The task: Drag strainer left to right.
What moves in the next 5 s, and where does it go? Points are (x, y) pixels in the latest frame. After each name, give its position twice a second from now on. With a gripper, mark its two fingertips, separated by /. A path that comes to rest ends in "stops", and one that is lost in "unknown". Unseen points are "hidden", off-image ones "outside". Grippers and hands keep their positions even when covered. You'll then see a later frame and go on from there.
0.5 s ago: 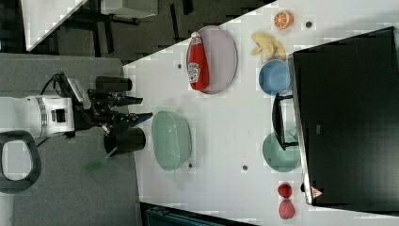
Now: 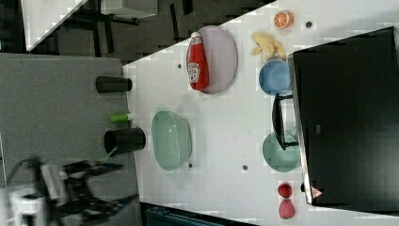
green oval strainer: (171, 140) (171, 140) (171, 140) (171, 140) (171, 140) (172, 140) (173, 139) (179, 139) (186, 139) (198, 139) (210, 140)
black robot gripper: (123, 165)/(138, 195) (131, 156)/(143, 182) (139, 146)/(148, 170) (147, 136)/(153, 157) (172, 138)/(174, 159) (176, 130)/(179, 153) (178, 124)/(181, 149) (184, 122)/(187, 149) (192, 122)/(195, 150) (206, 122)/(207, 150) (220, 121)/(220, 150)

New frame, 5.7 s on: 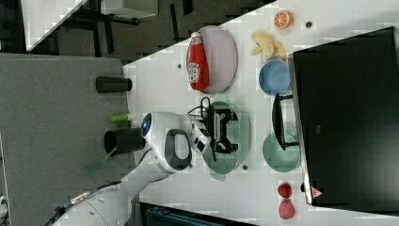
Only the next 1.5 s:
green oval strainer: (226, 138) (230, 137) (233, 137) (237, 136)
black robot gripper: (238, 119)/(238, 149) (218, 123)/(221, 151) (197, 126)/(204, 154) (177, 130)/(186, 157)

